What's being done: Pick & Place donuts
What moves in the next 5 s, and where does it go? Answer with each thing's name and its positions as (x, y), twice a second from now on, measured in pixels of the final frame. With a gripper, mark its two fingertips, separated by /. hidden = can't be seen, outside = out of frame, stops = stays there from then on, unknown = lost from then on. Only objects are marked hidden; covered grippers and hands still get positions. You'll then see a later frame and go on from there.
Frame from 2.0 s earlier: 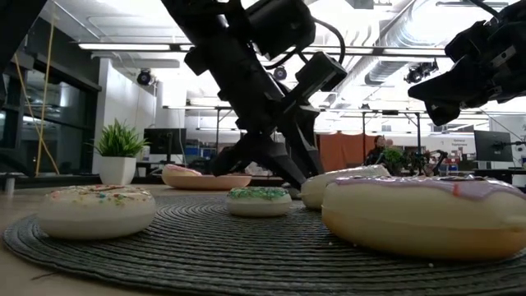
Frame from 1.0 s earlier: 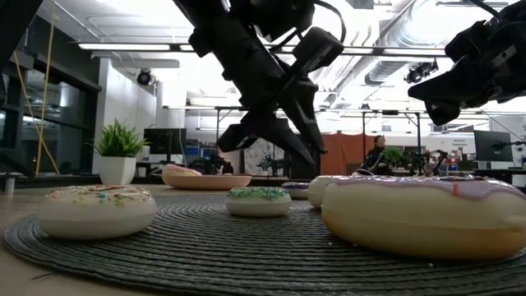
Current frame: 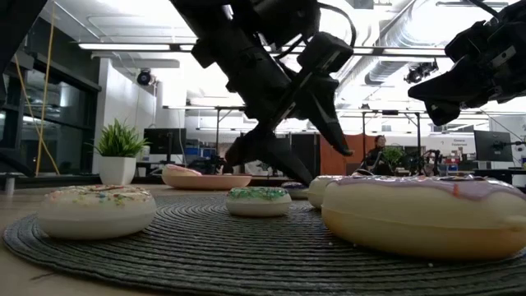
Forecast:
white frosted donut: (352, 193) (352, 193) (352, 193) hidden hidden hidden hidden hidden (375, 165) (333, 135) (263, 147)
robot's left gripper: (313, 185)/(346, 157) (315, 189)/(348, 161) (315, 188)/(348, 161) (323, 201)/(357, 171) (331, 203)/(365, 168) (334, 205)/(369, 168) (339, 200)/(363, 176) (346, 192)/(352, 187) (353, 161)/(354, 160) (315, 117)/(316, 116) (251, 144)/(252, 143)

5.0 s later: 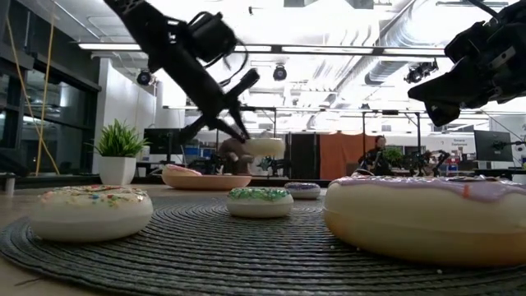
white frosted donut: (263, 147) (246, 156) (228, 165) (221, 170) stops
robot's left gripper: (251, 144)/(252, 143) (230, 152)/(231, 151) (215, 161)/(216, 160) (212, 163)/(212, 163) (208, 168)/(215, 164) (209, 169)/(225, 161) (207, 172)/(231, 159) (207, 165)/(231, 152) (188, 140)/(214, 128) (184, 116)/(207, 98) (167, 101)/(188, 71)

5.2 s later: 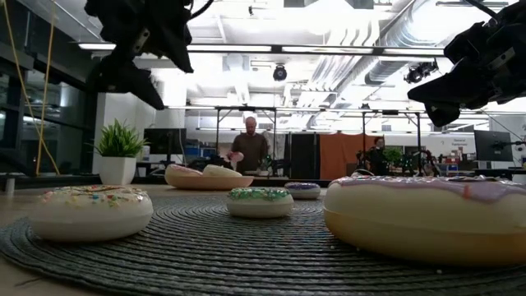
lavender frosted donut: (434, 220) (434, 220) (434, 220) (434, 220) (434, 220) (434, 220) (443, 221) (462, 222) stops
robot's left gripper: (165, 104)/(190, 72) (223, 110)/(270, 61) (262, 122)/(339, 54) (311, 162)/(411, 85) (297, 201)/(397, 135) (313, 193)/(404, 132) (323, 202)/(415, 142) (336, 210)/(434, 150) (331, 220)/(430, 163) (334, 224)/(423, 174) (350, 216)/(410, 182)

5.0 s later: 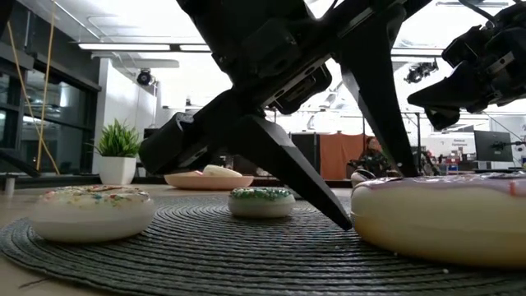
lavender frosted donut: (462, 220) (464, 198) (464, 114) (350, 95) (268, 111) (229, 137) (216, 151) (211, 163) (211, 167) stops
robot's left gripper: (350, 216)/(410, 182) (369, 200)/(412, 175) (418, 122)/(452, 96) (310, 87)/(329, 76) (239, 109)/(251, 104) (206, 140)/(216, 137) (197, 147)/(206, 144) (195, 161)/(204, 157) (194, 164)/(203, 161) (194, 167)/(205, 162) (190, 166)/(209, 158)

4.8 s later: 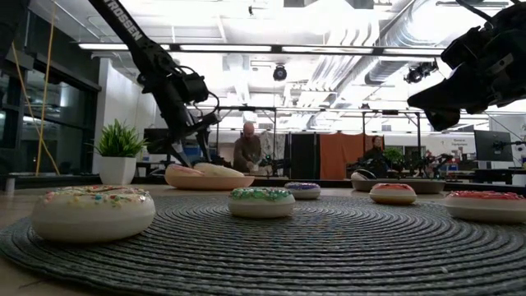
robot's left gripper: (191, 168)/(208, 161) (192, 145)/(210, 136) (192, 96)/(209, 82) (199, 84)/(212, 57) (196, 85)/(200, 76) (157, 74)/(157, 74) (129, 58)/(129, 58) (125, 37)/(125, 37) (126, 67)/(126, 67) (133, 70)/(133, 70) (137, 73)/(137, 73)

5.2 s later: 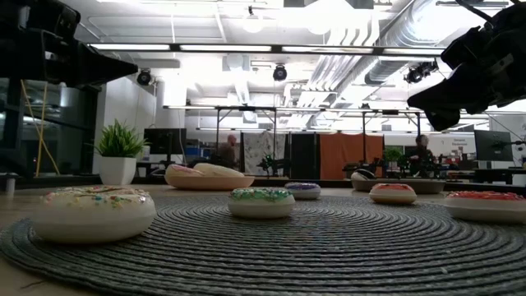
robot's right gripper: (410, 104)/(409, 104) (410, 104)/(409, 104) (410, 103)/(409, 104) (429, 115)/(429, 116) (443, 118)/(449, 130) (413, 135)/(431, 158) (398, 157)/(415, 183) (409, 166)/(426, 193) (388, 171)/(405, 199) (385, 177)/(402, 205) (392, 185)/(402, 202)

